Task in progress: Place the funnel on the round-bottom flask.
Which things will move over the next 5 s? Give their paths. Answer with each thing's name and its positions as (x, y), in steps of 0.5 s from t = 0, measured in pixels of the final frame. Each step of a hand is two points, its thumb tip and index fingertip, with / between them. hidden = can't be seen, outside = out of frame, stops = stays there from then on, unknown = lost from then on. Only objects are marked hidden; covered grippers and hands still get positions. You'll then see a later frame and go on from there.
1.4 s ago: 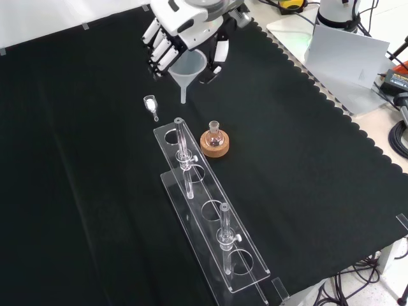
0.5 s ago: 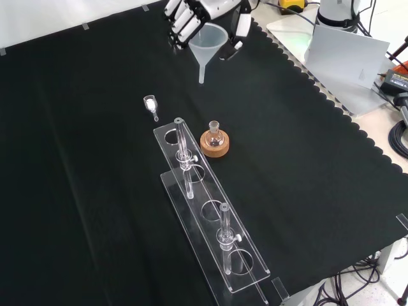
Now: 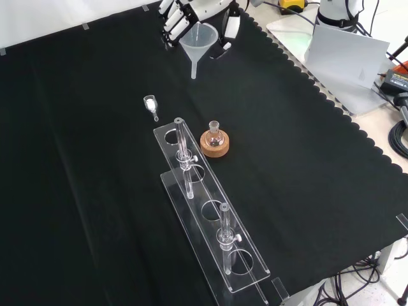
translucent plastic funnel: (198, 43) (218, 48) (238, 52) (244, 62) (227, 79) (221, 88) (218, 95) (214, 99) stops
white five-fingered robot hand: (212, 58)/(168, 49) (232, 61)/(188, 53) (252, 64)/(208, 58) (257, 73)/(215, 69) (241, 90)/(200, 88) (233, 98)/(194, 98) (231, 105)/(192, 106) (227, 110)/(189, 110) (228, 112)/(189, 112) stops

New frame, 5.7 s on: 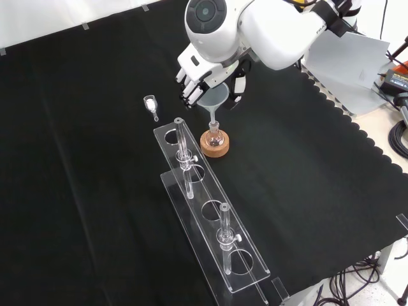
translucent plastic funnel: (212, 99) (212, 101) (213, 103) (213, 106) (213, 109) (212, 111) stops
white five-fingered robot hand: (227, 109)/(188, 110) (228, 111)/(188, 112) (229, 113)/(189, 113) (229, 115)/(190, 116) (229, 119)/(190, 121) (229, 120)/(189, 123) stops

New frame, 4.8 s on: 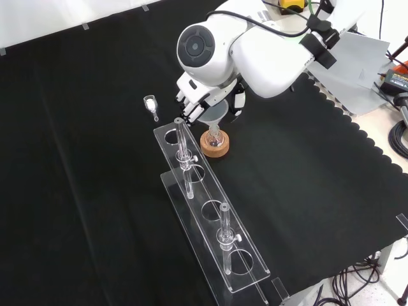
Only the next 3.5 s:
white five-fingered robot hand: (229, 123)/(189, 126) (228, 120)/(188, 124) (228, 120)/(188, 124) (231, 121)/(187, 124) (235, 120)/(183, 121) (240, 112)/(179, 114) (239, 97)/(175, 95) (226, 76)/(164, 68)

